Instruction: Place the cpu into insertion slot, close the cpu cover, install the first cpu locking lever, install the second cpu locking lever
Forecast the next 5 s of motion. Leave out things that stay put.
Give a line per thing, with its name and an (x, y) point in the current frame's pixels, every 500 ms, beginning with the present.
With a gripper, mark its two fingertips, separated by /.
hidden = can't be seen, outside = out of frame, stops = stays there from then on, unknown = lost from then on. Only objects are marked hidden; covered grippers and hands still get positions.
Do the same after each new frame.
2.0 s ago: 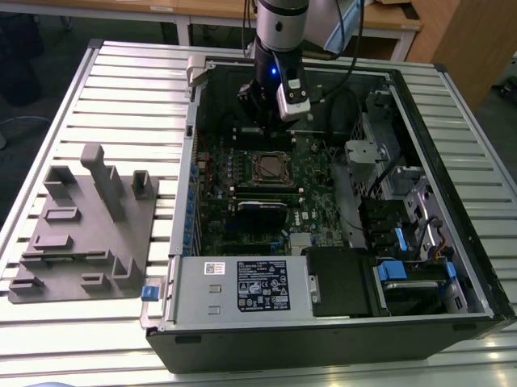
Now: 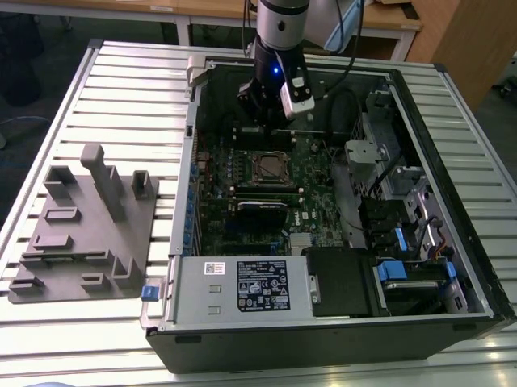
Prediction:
gripper: (256, 149)/(255, 148) (256, 149)/(255, 149) (256, 152)/(255, 152) (256, 154)/(256, 154) (256, 157)/(256, 157) (256, 160)/(256, 160) (257, 162)/(257, 162) (259, 163)/(258, 163) (259, 165)/(258, 165) stops

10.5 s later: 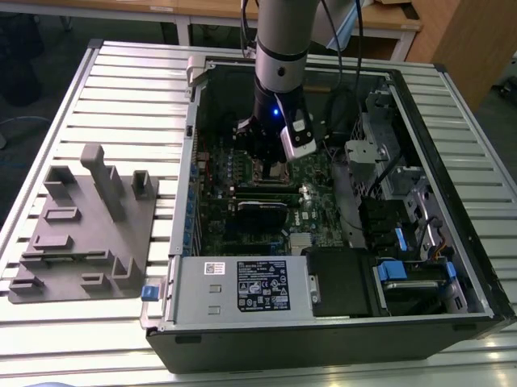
gripper: (255, 174)/(255, 174) (253, 174)/(253, 174) (247, 178)/(247, 178) (246, 179)/(246, 179) (246, 179)/(246, 179) stops

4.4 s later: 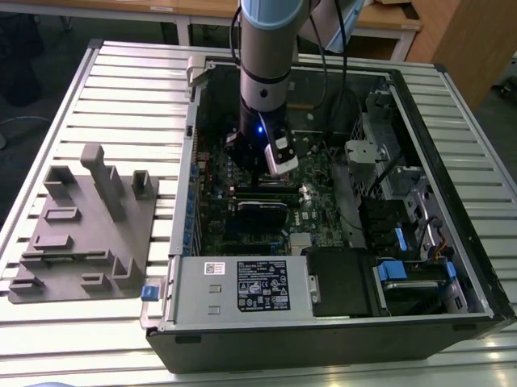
metal cpu locking lever: (269, 184) (269, 184) (269, 184) (269, 184) (269, 184) (270, 181) (271, 175) stops
gripper: (244, 182)/(244, 182) (244, 183)/(243, 183) (243, 182)/(243, 182) (243, 182)/(243, 182) (243, 180)/(242, 180) (243, 179)/(242, 179) (243, 173)/(243, 173) (243, 166)/(243, 166) (243, 161)/(243, 161) (245, 161)/(244, 161) (249, 161)/(249, 161)

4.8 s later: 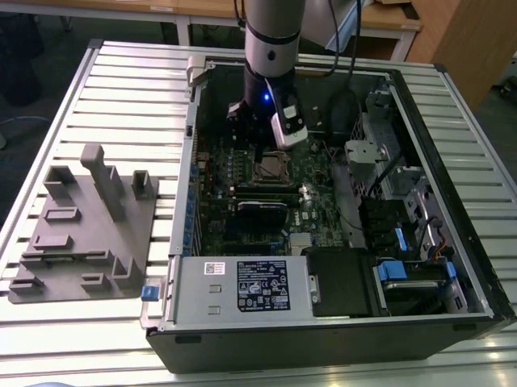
gripper: (247, 161)/(247, 161) (252, 161)/(251, 161) (253, 161)/(253, 161) (255, 162)/(254, 162) (256, 163)/(256, 163) (256, 164)/(256, 164) (256, 166)/(256, 166) (256, 168)/(256, 168) (256, 170)/(256, 170) (255, 173)/(255, 173) (253, 176)/(253, 176)

